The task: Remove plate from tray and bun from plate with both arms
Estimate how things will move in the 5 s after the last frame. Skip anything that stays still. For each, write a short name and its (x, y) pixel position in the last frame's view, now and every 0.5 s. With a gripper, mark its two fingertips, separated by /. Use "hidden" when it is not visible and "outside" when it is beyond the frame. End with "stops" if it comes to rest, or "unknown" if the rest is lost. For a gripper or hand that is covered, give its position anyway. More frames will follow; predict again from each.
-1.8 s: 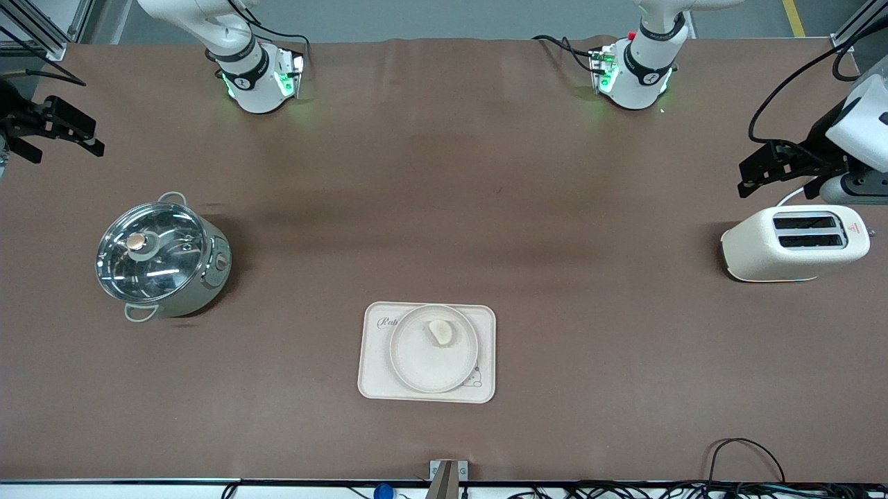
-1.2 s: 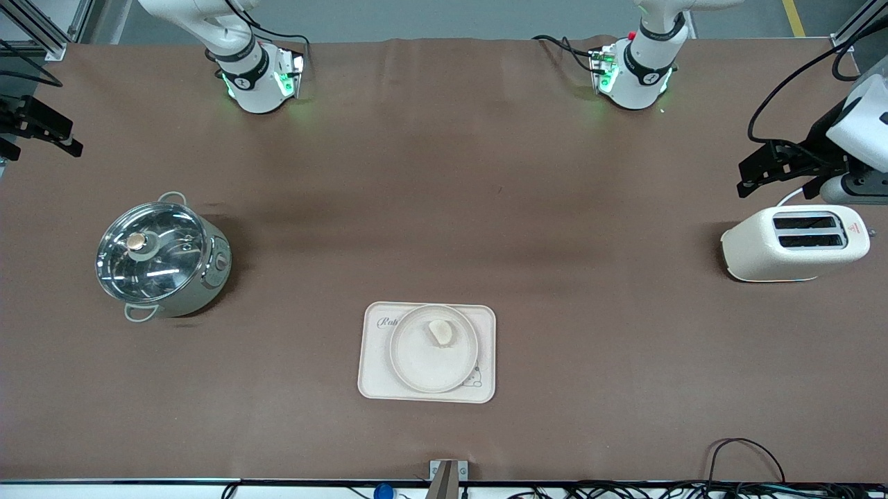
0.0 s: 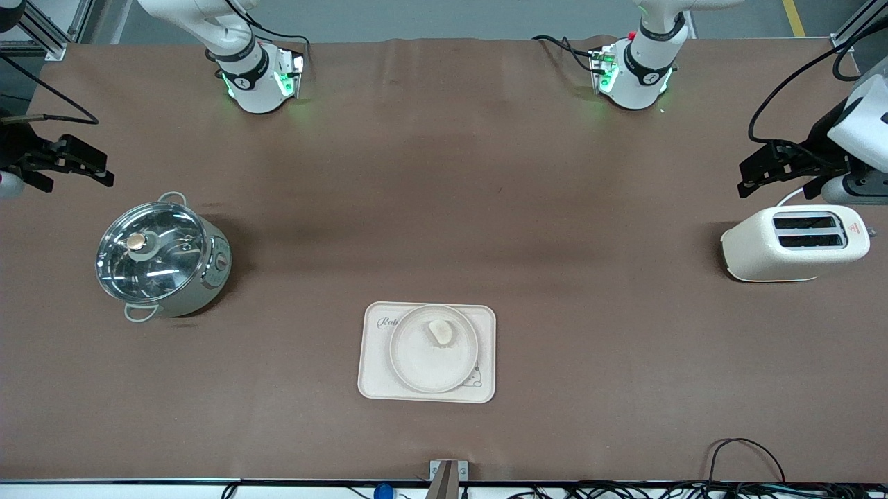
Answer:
robot's right gripper: (55, 186)/(111, 181) (67, 188)/(122, 181) (117, 204)/(169, 193) (250, 284)/(292, 277) (337, 320)/(368, 317) (355, 330)/(385, 327) (366, 332)/(390, 329) (382, 337)/(402, 335) (391, 343)/(404, 342) (395, 345)/(397, 345) (385, 353)/(387, 353)

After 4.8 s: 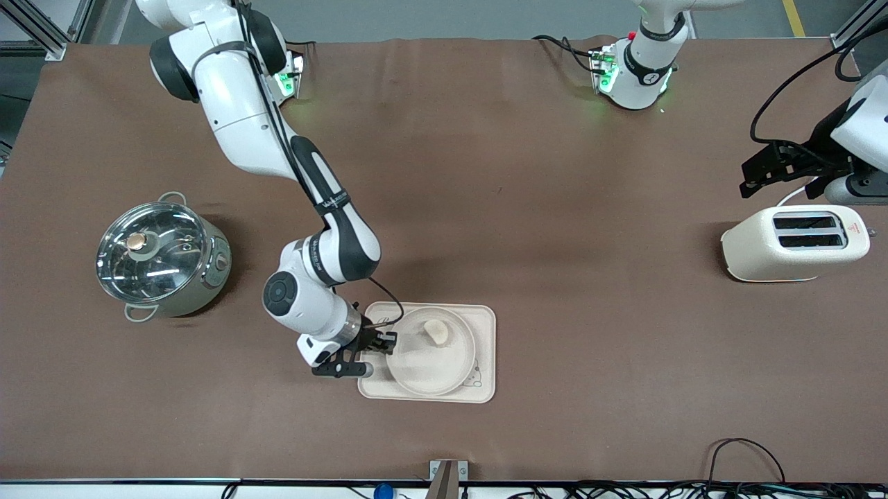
round cream plate: (430, 351) (431, 326) (434, 294) (443, 261) stops
small white bun: (436, 331) (435, 306) (436, 274) (443, 243) (445, 238) (445, 237) (445, 237) hidden hidden hidden hidden
robot's left gripper: (745, 193)/(805, 194) (745, 193)/(805, 194) (745, 193)/(805, 194) (745, 193)/(805, 194) (744, 193)/(805, 194) (725, 191)/(783, 192) (522, 234)/(568, 222) (429, 244)/(464, 232) (422, 244)/(452, 232) (429, 243)/(439, 238) (496, 267)/(501, 266)
robot's right gripper: (388, 352)/(390, 352) (389, 339)/(390, 339) (387, 299)/(389, 299) (402, 271)/(403, 271) (407, 264)/(409, 263) (391, 272)/(407, 268) (286, 287)/(322, 280) (157, 260)/(203, 254) (99, 221)/(152, 214) (77, 213)/(132, 209) (53, 196)/(109, 191)

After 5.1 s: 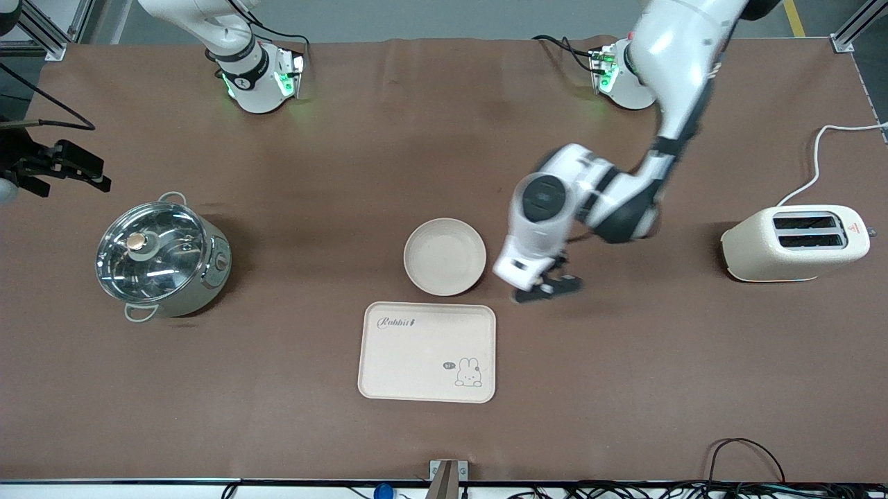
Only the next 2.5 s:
robot's left gripper: (532, 278)/(536, 277) (627, 303)/(633, 303) (617, 309)/(651, 308) (702, 298)/(753, 297) (793, 234)/(855, 234) (778, 187)/(840, 189)

